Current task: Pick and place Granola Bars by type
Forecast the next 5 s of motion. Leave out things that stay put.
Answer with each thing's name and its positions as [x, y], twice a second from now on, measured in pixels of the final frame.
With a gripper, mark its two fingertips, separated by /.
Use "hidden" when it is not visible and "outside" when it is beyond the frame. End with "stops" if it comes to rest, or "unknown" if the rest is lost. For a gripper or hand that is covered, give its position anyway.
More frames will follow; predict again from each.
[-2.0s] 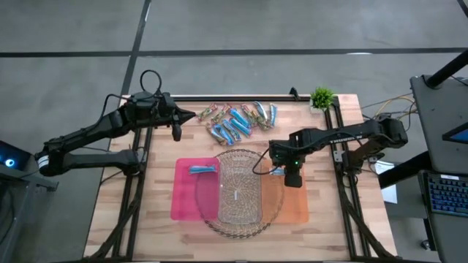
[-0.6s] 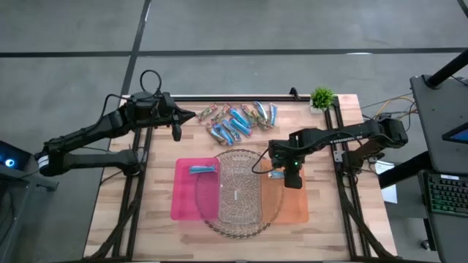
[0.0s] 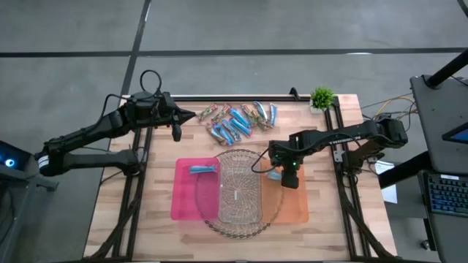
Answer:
robot's left gripper: [195, 114]/[195, 114] [195, 114]/[195, 114] [195, 114]/[195, 114] [195, 114]/[195, 114] [197, 115]/[197, 115] [198, 111]/[198, 111] [204, 107]/[204, 107] [206, 109]/[206, 109] [211, 117]/[211, 117] [214, 121]/[213, 125] [215, 123]/[212, 130]
robot's right gripper: [283, 179]/[284, 175] [276, 175]/[276, 169] [267, 149]/[267, 145] [269, 141]/[269, 141] stops

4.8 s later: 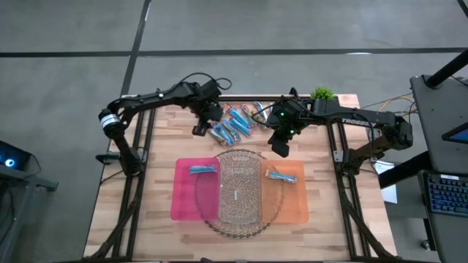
blue granola bar: [216, 134] [216, 134] [216, 134] [216, 134] [216, 134] [217, 133] [219, 129] [226, 122] [239, 119] [254, 129] [270, 144]
robot's left gripper: [215, 121]/[212, 127] [213, 128]/[210, 134] [216, 128]/[212, 134] [217, 131]/[212, 136] [216, 133]/[212, 137] [214, 134]/[212, 136] [215, 126]/[214, 128] [222, 118]/[221, 120] [233, 116]/[232, 118] [240, 124]/[240, 126] [266, 144]/[265, 146]
robot's right gripper: [268, 143]/[268, 143] [268, 144]/[268, 144] [268, 144]/[268, 144] [268, 144]/[268, 144] [268, 143]/[268, 143] [268, 143]/[268, 143] [268, 143]/[268, 143] [271, 138]/[271, 138] [289, 130]/[289, 130] [298, 135]/[298, 135] [301, 135]/[301, 135]

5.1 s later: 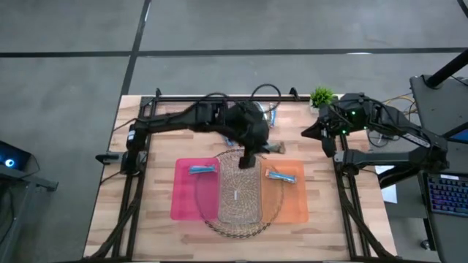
blue granola bar: [273, 148] [279, 164] [288, 166] [290, 170] [289, 173] [288, 174] [287, 175] [286, 175] [286, 175] [287, 175] [287, 181]
robot's left gripper: [269, 150]/[269, 152] [275, 165]/[274, 167] [289, 168]/[289, 170] [289, 176]/[289, 177] [288, 177]/[289, 179] [288, 177]/[288, 179] [284, 179]/[284, 181] stops
robot's right gripper: [301, 135]/[301, 135] [315, 140]/[315, 140] [329, 139]/[329, 139] stops

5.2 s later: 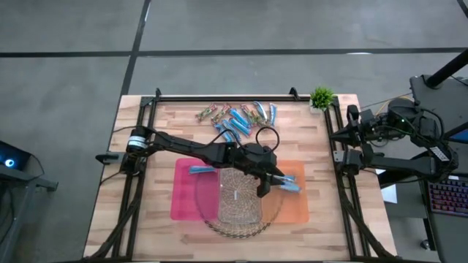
robot's left gripper: [285, 177]/[285, 183] [285, 177]/[285, 183] [285, 180]/[285, 180] [283, 175]/[283, 175] [257, 154]/[257, 154] [223, 146]/[223, 146] [206, 138]/[206, 138] [203, 117]/[203, 117] stops
robot's right gripper: [327, 138]/[327, 138] [327, 137]/[327, 137] [327, 137]/[327, 137] [327, 137]/[327, 137] [322, 136]/[322, 136] [301, 129]/[301, 129] [287, 127]/[287, 127] [280, 115]/[280, 115] [267, 108]/[267, 108] [250, 99]/[250, 99] [248, 106]/[248, 106]

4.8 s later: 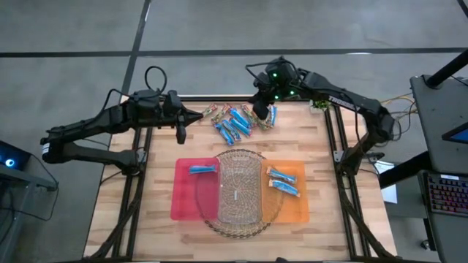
robot's right gripper: [249, 102]/[249, 102] [244, 114]/[244, 114] [244, 120]/[244, 120] [245, 126]/[245, 125] [244, 131]/[245, 126] [243, 134]/[245, 129] [245, 137]/[247, 131] [246, 134]/[249, 129] [244, 132]/[247, 127] [244, 131]/[246, 126] [242, 135]/[244, 130]

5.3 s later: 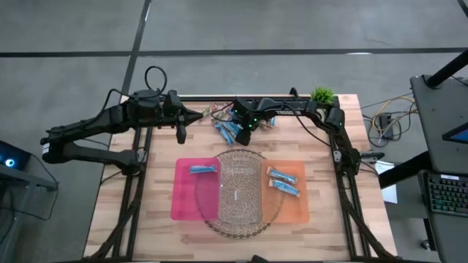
blue granola bar: [240, 126] [240, 127] [240, 128] [238, 125] [236, 121] [227, 125] [218, 136] [206, 148] [201, 163] [203, 180] [205, 197]
robot's left gripper: [202, 115]/[202, 115] [202, 115]/[202, 115] [202, 115]/[202, 115] [202, 115]/[202, 115] [201, 118]/[201, 118] [188, 121]/[188, 121] [179, 119]/[179, 119] stops
robot's right gripper: [241, 135]/[243, 131] [241, 137]/[243, 132] [244, 137]/[245, 136] [244, 135]/[245, 135] [238, 131]/[238, 131] [229, 139]/[230, 139] [220, 151]/[220, 150] [210, 163]/[210, 163] [194, 173]/[194, 173] [195, 187]/[195, 187] [199, 195]/[199, 190]

